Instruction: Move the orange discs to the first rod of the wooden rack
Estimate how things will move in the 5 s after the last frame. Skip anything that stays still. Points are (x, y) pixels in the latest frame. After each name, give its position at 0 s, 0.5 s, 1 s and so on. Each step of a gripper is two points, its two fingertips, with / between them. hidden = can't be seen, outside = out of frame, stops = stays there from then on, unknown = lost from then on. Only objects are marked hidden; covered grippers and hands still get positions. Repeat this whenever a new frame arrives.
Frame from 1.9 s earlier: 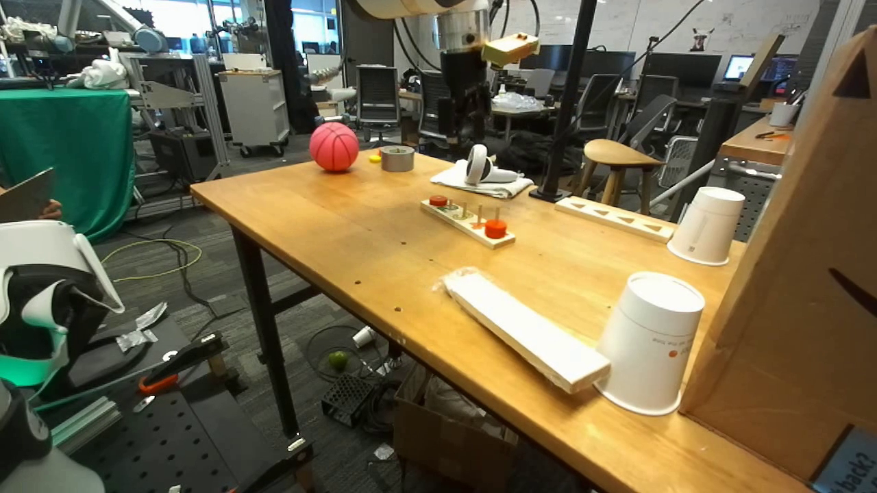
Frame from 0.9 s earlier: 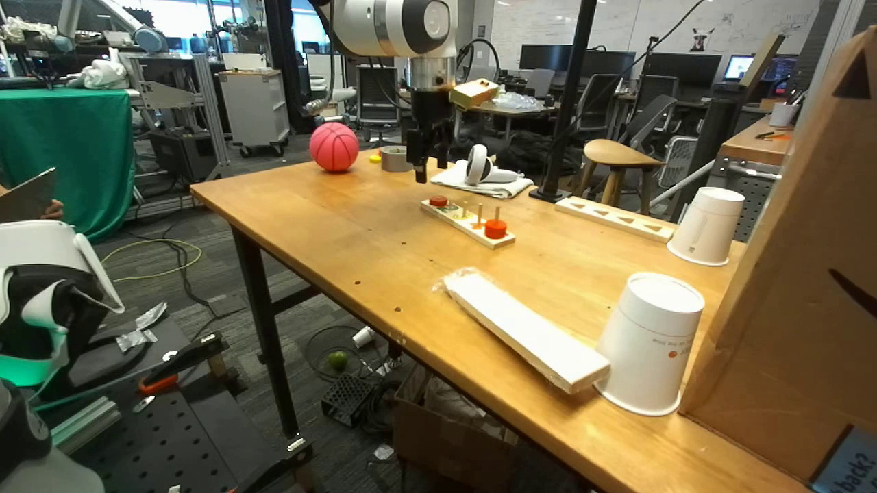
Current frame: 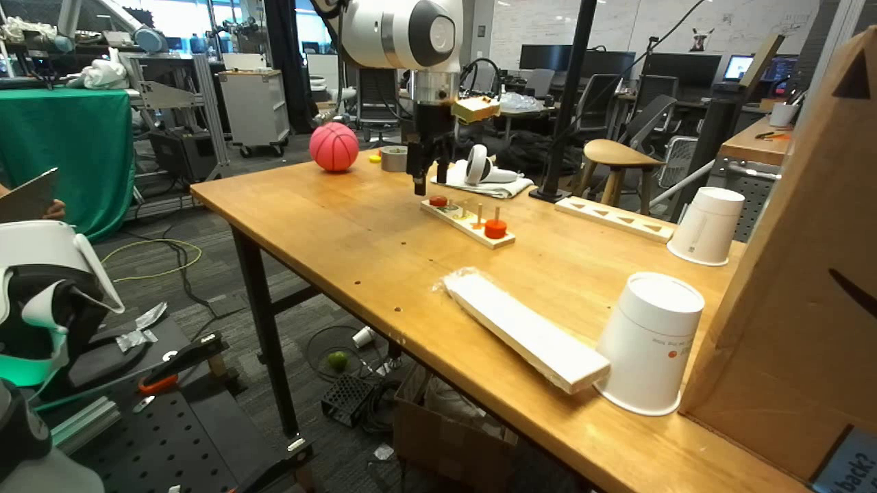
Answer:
orange disc: (438, 201) (438, 201) (438, 201) (439, 201) (440, 201) (443, 198) (449, 193) (468, 186) (483, 181) (489, 180) (492, 194)
gripper: (441, 184)/(422, 195) (448, 188)/(428, 199) (450, 191)/(431, 202) (450, 193)/(431, 204) (445, 200)/(437, 206) (445, 200)/(437, 206) (454, 193)/(445, 198) (477, 188)/(468, 193) (491, 182)/(482, 187) (497, 184)/(486, 188) (499, 196)/(489, 201)

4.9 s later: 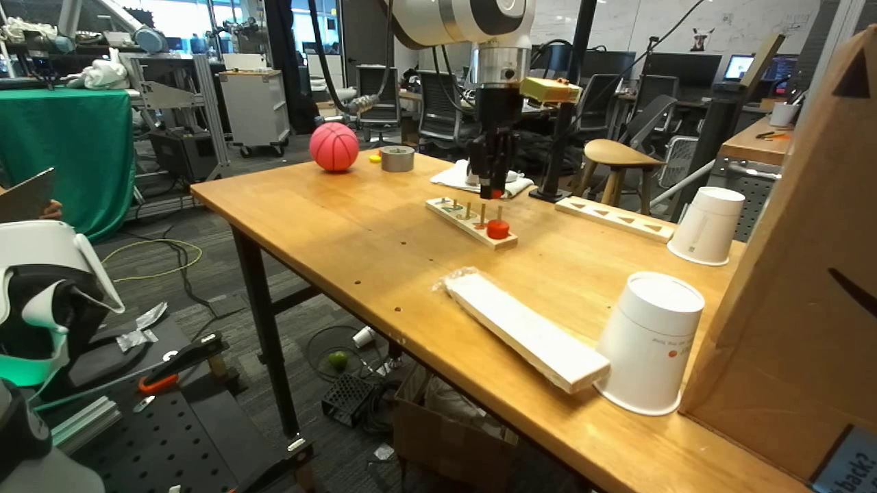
orange disc: (492, 193) (496, 199) (499, 200) (502, 201) (502, 201) (502, 202) (502, 203) (502, 203) (504, 207) (506, 212) (503, 219)
gripper: (498, 195)/(488, 200) (502, 202)/(491, 207) (506, 202)/(495, 206) (507, 203)/(496, 207) (506, 204)/(494, 208) (505, 205)/(493, 209) (505, 205)/(493, 210) (505, 206)/(493, 210) (508, 207)/(497, 212) (511, 214)/(499, 219) (518, 193)/(498, 203)

